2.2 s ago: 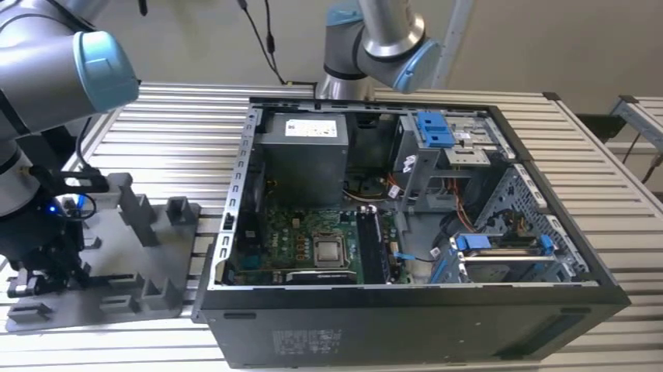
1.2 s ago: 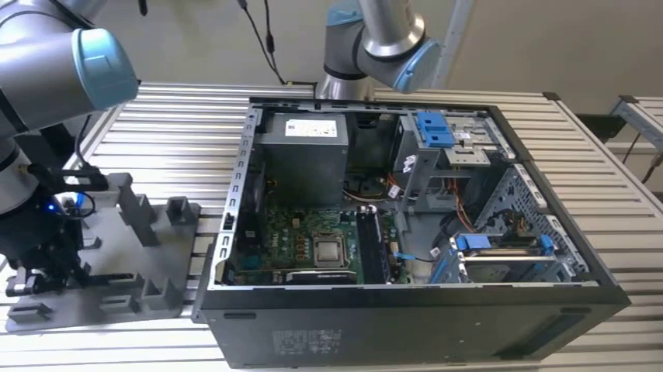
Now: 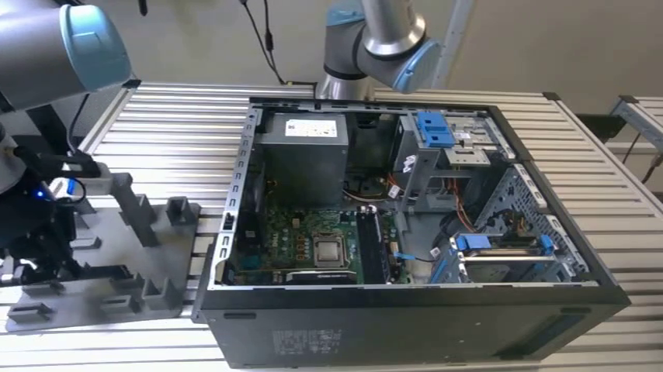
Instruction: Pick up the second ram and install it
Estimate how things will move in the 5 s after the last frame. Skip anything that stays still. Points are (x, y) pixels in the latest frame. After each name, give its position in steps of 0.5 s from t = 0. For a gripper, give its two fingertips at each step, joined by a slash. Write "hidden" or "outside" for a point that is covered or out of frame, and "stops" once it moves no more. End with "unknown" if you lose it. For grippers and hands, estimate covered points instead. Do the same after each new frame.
RAM stick: (73, 274) (71, 272) (69, 270) (68, 269) (66, 268) (63, 265) (59, 262) (55, 259) (52, 255) (50, 252) (47, 249)
gripper: (77, 280)/(76, 283) (75, 278)/(74, 281) (73, 276)/(72, 279) (72, 275)/(71, 278) (70, 273)/(69, 276) (67, 270)/(66, 273) (65, 268)/(63, 271) (61, 264)/(60, 267) (57, 261)/(56, 264) (54, 258)/(53, 261) (51, 254)/(49, 257)

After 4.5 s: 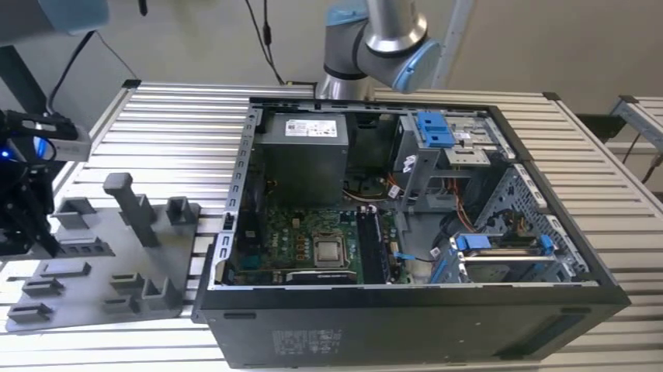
RAM stick: (50, 252) (47, 249) (46, 246) (46, 243) (47, 237) (47, 231) (48, 224) (48, 217) (49, 211) (49, 205) (47, 199)
gripper: (54, 258)/(53, 261) (51, 254)/(49, 257) (49, 252)/(48, 255) (50, 248)/(49, 251) (51, 243)/(49, 246) (51, 238)/(49, 240) (53, 230)/(51, 233) (55, 224)/(53, 226) (57, 217)/(55, 220) (57, 211)/(55, 214) (56, 205)/(55, 208)

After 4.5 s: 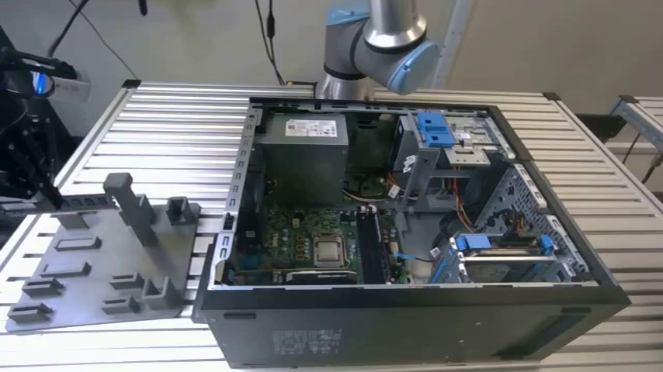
RAM stick: (49, 205) (47, 199) (45, 194) (44, 188) (42, 185) (40, 182) (39, 179) (37, 176) (35, 174) (33, 173) (32, 170)
gripper: (57, 211)/(55, 214) (56, 205)/(55, 208) (54, 200)/(53, 203) (51, 195)/(49, 197) (47, 190)/(46, 193) (45, 186)/(43, 189) (44, 185)/(42, 187) (42, 183)/(41, 186) (41, 181)/(39, 184) (39, 180)/(37, 183) (35, 177)/(34, 180)

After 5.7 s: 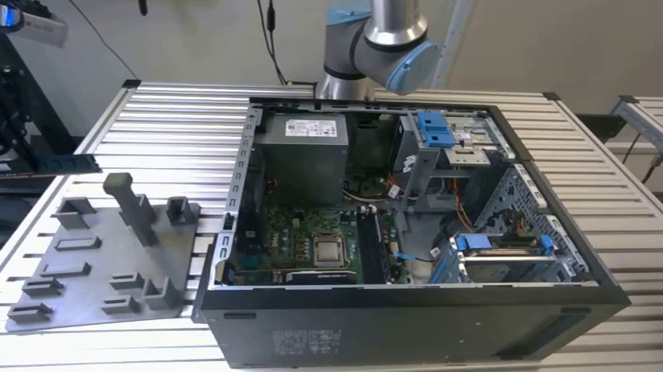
RAM stick: (30, 166) (29, 165) (24, 160) (19, 153) (15, 146) (12, 141) (9, 138) (9, 138) (13, 138) (23, 138) (33, 138)
gripper: (32, 173)/(31, 176) (32, 172)/(30, 175) (28, 168)/(26, 170) (22, 161)/(21, 163) (16, 154)/(14, 156) (12, 148)/(10, 151) (10, 145)/(8, 148) (10, 145)/(8, 148) (11, 145)/(9, 148) (20, 145)/(18, 148) (31, 145)/(29, 148)

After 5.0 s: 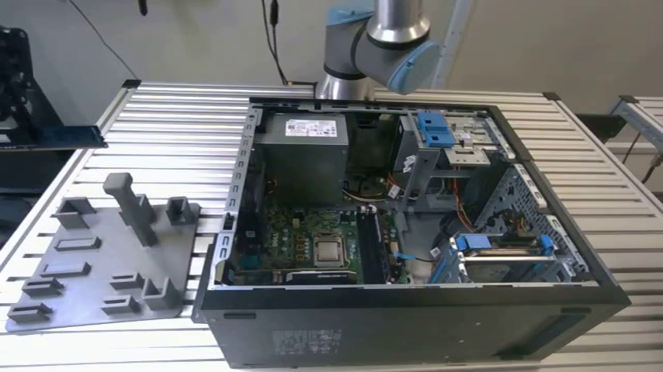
RAM stick: (33, 138) (44, 139) (54, 139) (65, 139) (76, 139) (87, 139) (97, 139) (104, 139) (109, 139) (115, 139) (121, 139)
gripper: (31, 145)/(29, 148) (41, 145)/(39, 148) (51, 145)/(49, 148) (62, 145)/(61, 148) (74, 145)/(72, 148) (84, 145)/(83, 148) (94, 145)/(93, 148) (102, 145)/(100, 148) (108, 145)/(107, 148) (113, 145)/(111, 148) (118, 145)/(117, 148)

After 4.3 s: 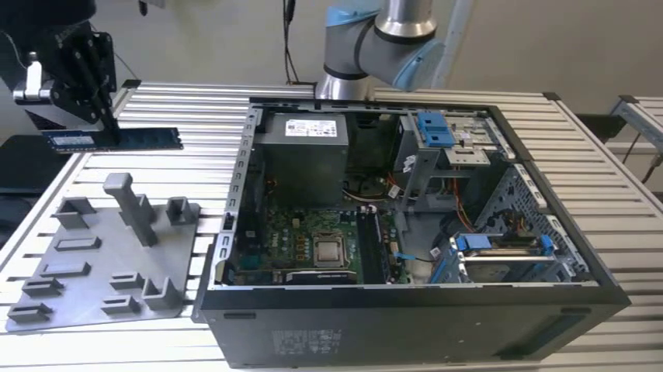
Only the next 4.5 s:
RAM stick: (113, 139) (118, 139) (124, 139) (129, 139) (135, 139) (141, 140) (147, 140) (155, 141) (162, 141) (170, 141)
gripper: (111, 145)/(110, 148) (116, 145)/(114, 148) (121, 145)/(120, 147) (127, 145)/(126, 147) (133, 145)/(132, 147) (139, 145)/(138, 147) (145, 145)/(144, 147) (152, 145)/(151, 148) (159, 145)/(158, 148) (166, 145)/(165, 148)

